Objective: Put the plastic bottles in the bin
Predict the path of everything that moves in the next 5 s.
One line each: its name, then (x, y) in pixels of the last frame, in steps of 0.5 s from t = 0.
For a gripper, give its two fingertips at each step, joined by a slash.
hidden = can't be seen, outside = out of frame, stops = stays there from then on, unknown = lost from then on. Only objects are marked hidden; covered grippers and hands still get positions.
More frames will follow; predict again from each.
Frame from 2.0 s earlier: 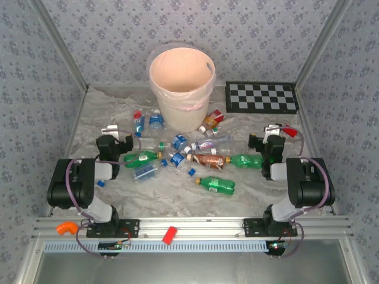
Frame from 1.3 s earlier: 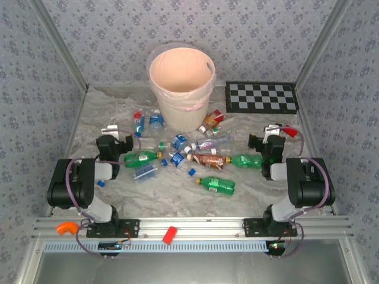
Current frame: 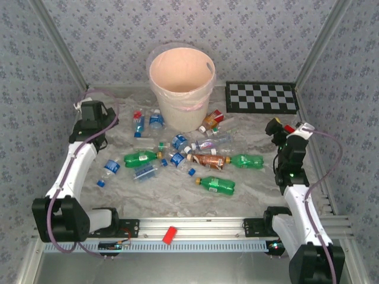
green bottle with yellow cap: (217, 185) (217, 185) (217, 185) (217, 185) (218, 185) (217, 188) (218, 184) (222, 162) (219, 102) (203, 50) (185, 75)
robot's left gripper: (86, 125)/(108, 115) (116, 139)/(137, 132) (126, 150)/(146, 145) (126, 152)/(147, 147) (127, 152)/(147, 147) (126, 154)/(147, 149) (127, 151)/(147, 146) (127, 148)/(147, 143) (126, 145)/(146, 141) (121, 147)/(142, 143) (117, 150)/(138, 147)
robot's right gripper: (277, 120)/(296, 132) (250, 134)/(269, 142) (220, 159)/(242, 155) (207, 180)/(223, 165) (208, 188)/(221, 173) (207, 192)/(218, 179) (208, 191)/(216, 180) (211, 161)/(223, 153) (208, 94)/(223, 91) (195, 40)/(209, 43) (175, 51)/(192, 53)

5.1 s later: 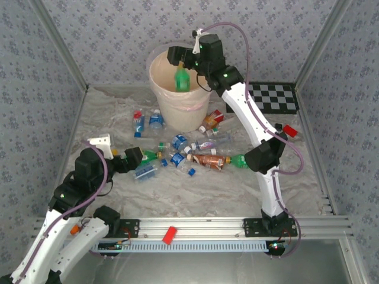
clear bottle with blue label: hidden hidden hidden hidden hidden (111, 169) (112, 168) (113, 167) (111, 158) (122, 127) (145, 85)
robot's left gripper: (117, 151)/(138, 148) (120, 153)/(141, 149) (115, 157)/(137, 150) (102, 163)/(121, 151) (98, 164)/(118, 156) (101, 169)/(119, 164) (101, 169)/(117, 163) (107, 171)/(120, 165) (106, 165)/(116, 160) (112, 129)/(123, 124) (142, 69)/(154, 65)
robot's right gripper: (173, 51)/(193, 54) (180, 63)/(202, 62) (201, 101)/(223, 95) (212, 131)/(233, 123) (214, 140)/(234, 131) (217, 142)/(237, 132) (218, 141)/(238, 131) (218, 140)/(238, 131) (218, 140)/(237, 131) (217, 140)/(236, 131) (216, 143)/(235, 134)

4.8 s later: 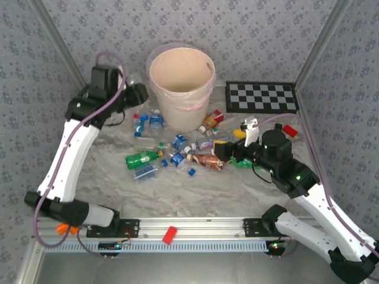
clear bottle with blue label: (138, 95) (155, 71) (167, 75) hidden hidden hidden hidden hidden hidden hidden hidden
clear Pepsi bottle: (179, 162) (179, 162) (179, 162) (179, 162) (179, 162) (179, 162) (179, 161) (177, 161) (177, 162) (178, 155) (188, 125)
robot's left gripper: (131, 97)/(143, 93) (157, 50)/(169, 47) (155, 54)/(173, 50) (156, 62)/(178, 57) (158, 98)/(180, 97) (138, 138)/(159, 134) (125, 154)/(145, 148) (125, 153)/(145, 148) (125, 153)/(145, 147) (124, 153)/(145, 147) (122, 151)/(142, 145)
robot's right gripper: (215, 142)/(234, 133) (218, 145)/(238, 136) (219, 146)/(240, 137) (219, 143)/(240, 136) (214, 148)/(235, 144) (189, 160)/(204, 155) (177, 167)/(190, 162) (180, 176)/(193, 170) (180, 177)/(190, 172) (184, 177)/(189, 174) (191, 158)/(196, 155)

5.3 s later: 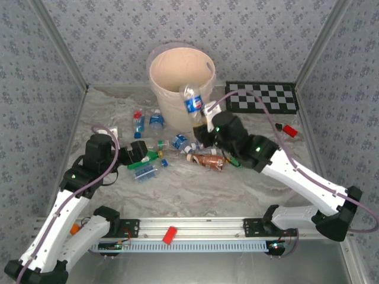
clear Pepsi bottle: (194, 107) (189, 59) (184, 59) hidden hidden hidden hidden hidden hidden hidden hidden
pale blue bottle with blue cap: (148, 171) (148, 171) (148, 171) (148, 171) (148, 171) (148, 171) (149, 171) (153, 172) (158, 176) (159, 176) (160, 168)
robot's left gripper: (123, 150)/(143, 145) (121, 151)/(141, 147) (120, 154)/(140, 151) (119, 155)/(139, 151) (119, 157)/(140, 153) (124, 165)/(143, 159) (129, 166)/(148, 159) (143, 171)/(161, 168) (151, 175)/(169, 175) (152, 174)/(166, 175) (156, 170)/(167, 171)
robot's right gripper: (197, 126)/(203, 124) (192, 81)/(198, 79) (187, 78)/(193, 76) (178, 80)/(200, 74) (176, 84)/(199, 76) (187, 111)/(210, 103) (203, 140)/(224, 133) (208, 143)/(229, 137) (212, 143)/(233, 138) (216, 146)/(237, 141) (222, 149)/(243, 144)

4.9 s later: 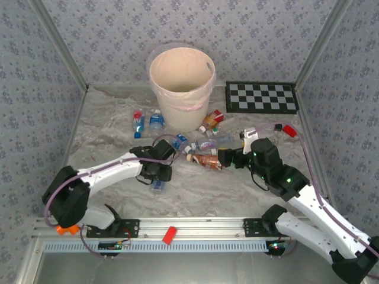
pale blue bottle with blue cap: (160, 176) (164, 130) (171, 76) (176, 50) (180, 49) (181, 57) (184, 73) (187, 89) (188, 95) stops
robot's left gripper: (154, 174)/(166, 175) (158, 128)/(171, 129) (162, 73)/(176, 73) (168, 48)/(182, 48) (173, 47)/(186, 47) (168, 49)/(190, 48) (168, 49)/(190, 48) (164, 49)/(187, 47) (157, 84)/(181, 84) (133, 113)/(157, 113) (116, 125)/(140, 124)
robot's right gripper: (221, 149)/(242, 144) (228, 152)/(249, 147) (233, 155)/(255, 150) (238, 156)/(259, 153) (239, 157)/(260, 154) (240, 156)/(261, 154) (240, 157)/(261, 154) (234, 158)/(254, 156) (213, 156)/(233, 151) (194, 154)/(211, 143) (193, 164)/(208, 151)

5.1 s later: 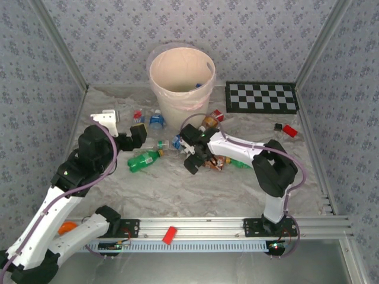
brown coffee bottle: (208, 161) (203, 170) (201, 166) (198, 138) (193, 96) (189, 54) (190, 58) (185, 91) (184, 98) stops
robot's left gripper: (116, 126)/(140, 125) (116, 127)/(140, 126) (117, 128)/(141, 126) (118, 128)/(142, 126) (119, 128)/(142, 126) (115, 131)/(138, 129) (112, 135)/(136, 133) (112, 135)/(136, 133) (115, 136)/(139, 134) (122, 144)/(145, 141) (126, 151)/(146, 146)
robot's right gripper: (194, 168)/(208, 154) (196, 176)/(205, 164) (196, 172)/(202, 164) (193, 137)/(203, 129) (197, 73)/(212, 68) (181, 41)/(196, 39) (182, 48)/(196, 46) (175, 52)/(197, 47) (179, 54)/(203, 49) (196, 87)/(220, 81) (209, 126)/(232, 118)

